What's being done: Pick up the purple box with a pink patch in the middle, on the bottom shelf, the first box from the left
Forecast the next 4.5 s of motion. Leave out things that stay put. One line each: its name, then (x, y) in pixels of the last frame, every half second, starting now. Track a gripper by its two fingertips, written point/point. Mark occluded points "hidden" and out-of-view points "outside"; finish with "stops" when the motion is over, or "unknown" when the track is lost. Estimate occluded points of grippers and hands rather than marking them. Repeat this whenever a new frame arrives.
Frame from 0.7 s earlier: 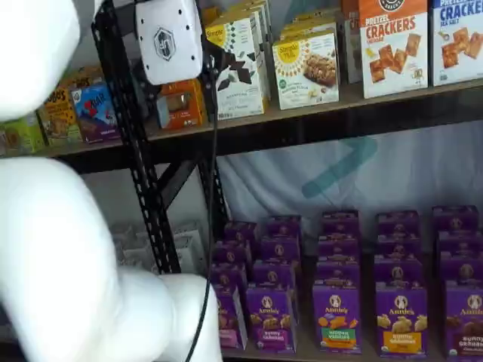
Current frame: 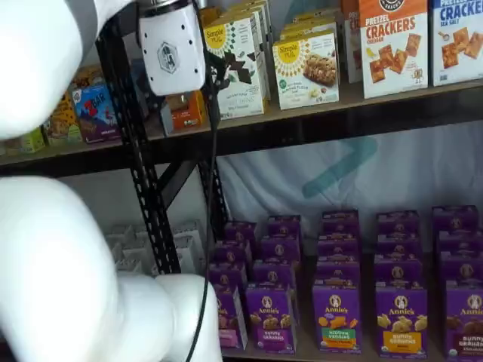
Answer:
gripper: (171, 129)/(213, 125) (185, 161)/(226, 158) (204, 202)/(242, 201) (224, 243)/(259, 243) (228, 272)/(262, 273) (225, 284)/(256, 284) (218, 287)/(248, 288) (211, 289)/(240, 292) stops

